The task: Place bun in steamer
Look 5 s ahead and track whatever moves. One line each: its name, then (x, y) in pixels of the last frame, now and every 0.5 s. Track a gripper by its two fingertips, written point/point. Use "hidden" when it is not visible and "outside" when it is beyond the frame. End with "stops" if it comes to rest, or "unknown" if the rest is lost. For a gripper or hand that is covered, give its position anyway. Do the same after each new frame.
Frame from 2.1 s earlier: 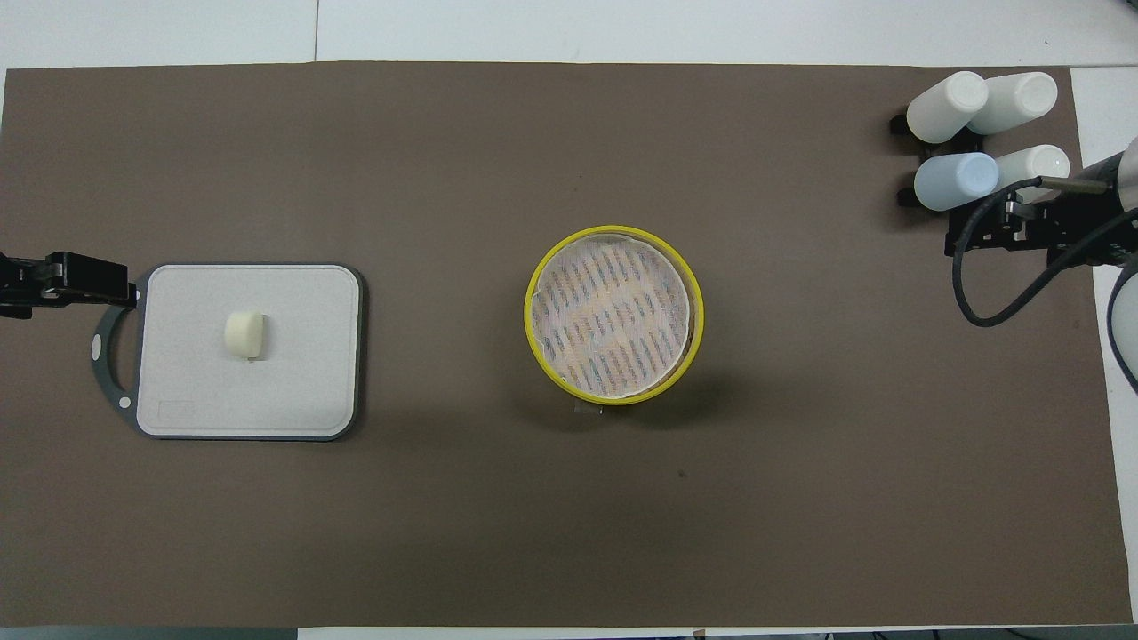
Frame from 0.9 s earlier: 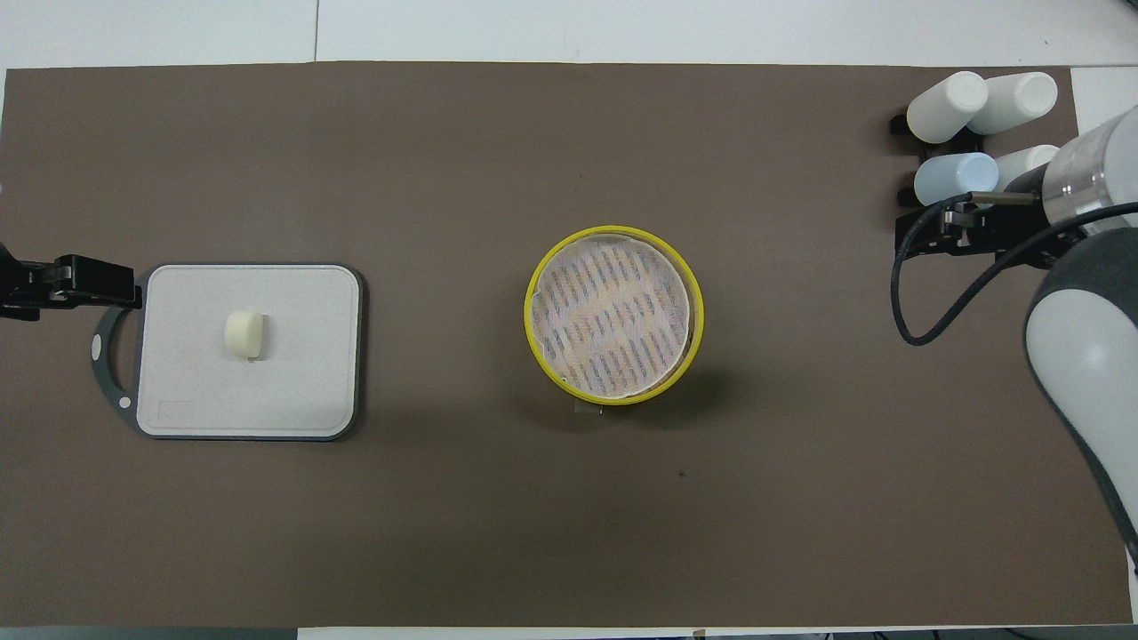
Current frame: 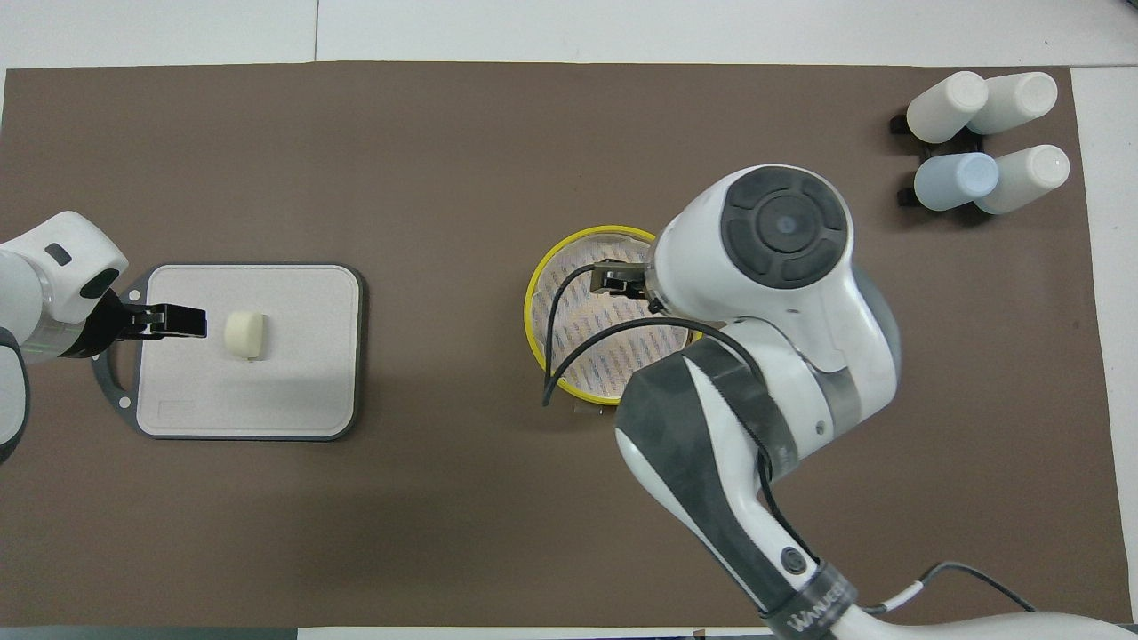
small white bun: (245, 334) (245, 334) (245, 334) (245, 334) (249, 334) (249, 334) (218, 327) (176, 327) (157, 330) (153, 331) (264, 331)
yellow-rimmed steamer lid: (613, 315) (613, 315) (613, 315) (613, 315) (613, 315) (613, 315) (613, 315) (614, 315) (615, 315) (647, 310) hidden
robot's left gripper: (197, 326)/(120, 330) (224, 341)/(152, 343) (259, 331)/(193, 332) (270, 336)/(209, 336) (257, 335)/(230, 334) (251, 334)/(236, 333) (233, 324)/(217, 324) (168, 332)/(148, 332) (159, 333)/(139, 332) (160, 333)/(139, 333) (261, 326)/(241, 328)
robot's right gripper: (696, 295)/(619, 287) (584, 304)/(513, 293) (577, 298)/(509, 287) (575, 313)/(507, 310) (573, 319)/(505, 323) (570, 323)/(511, 326) (556, 334)/(506, 338) (551, 333)/(515, 336) (535, 330)/(529, 330) (550, 323)/(543, 324) (677, 278)/(669, 279)

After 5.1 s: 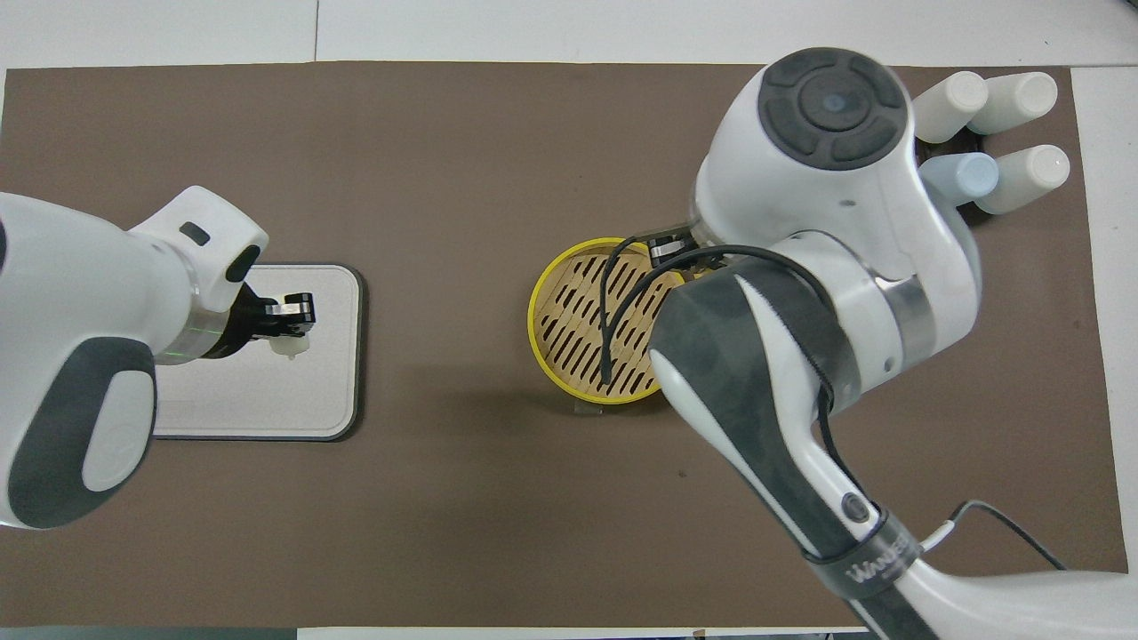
small white bun: (288, 331) (443, 327) hidden hidden hidden hidden (608, 322) (608, 322) hidden hidden hidden
yellow-rimmed steamer lid: hidden (920, 216) (949, 232) (951, 239) (948, 240) (944, 240) (900, 247) (740, 281) (650, 302) (628, 321) (625, 321)
robot's left gripper: (301, 323)/(281, 327) (480, 315)/(461, 319) (572, 321)/(555, 324) (609, 324)/(594, 326) (621, 321)/(577, 329) (602, 300)/(533, 316) (422, 262)/(338, 287) (211, 267)/(115, 285) (179, 308)/(84, 316) (188, 320)/(96, 324) (185, 309)/(95, 315)
robot's right gripper: (709, 261)/(701, 263) (848, 236)/(840, 238) (862, 257)/(855, 258) (867, 261)/(859, 263) (865, 263)/(858, 265) (865, 264)/(858, 265) (820, 265)/(812, 267) (633, 300)/(625, 301) (555, 329)/(548, 330) (545, 341)/(538, 342) (546, 345)/(540, 347)

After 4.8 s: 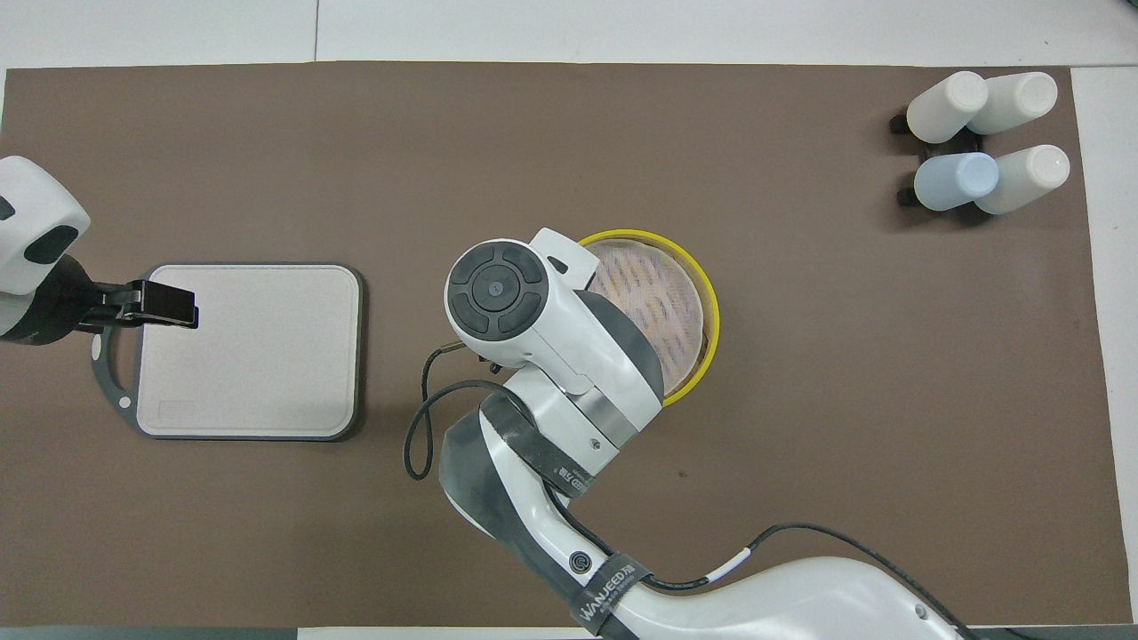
yellow-rimmed steamer lid: (629, 320) (618, 322) stops
robot's right gripper: (546, 342)/(539, 344) (538, 346)/(531, 347) (525, 334)/(518, 336) (532, 333)/(525, 335) (534, 336)/(528, 338) (535, 336)/(529, 338) (549, 331)/(519, 339) (584, 306)/(515, 319) (770, 258)/(687, 253) (961, 257)/(867, 244) (1013, 279)/(916, 266)

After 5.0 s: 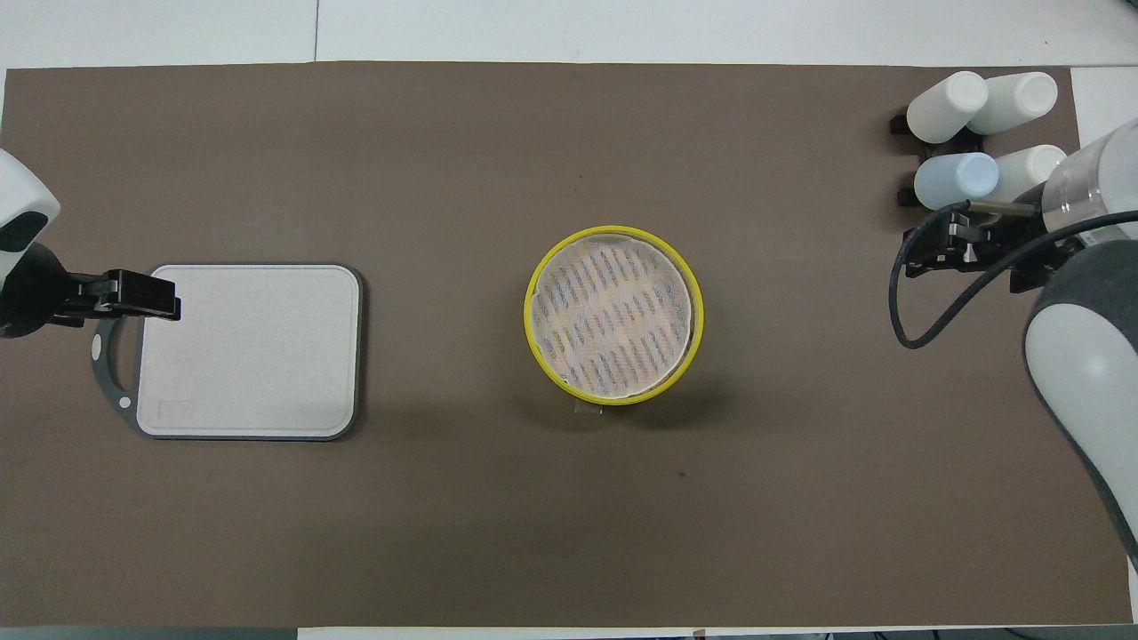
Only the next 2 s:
robot's right gripper: (1011, 281)/(914, 267) (1033, 257)/(938, 243) (1026, 259)/(932, 248) stops

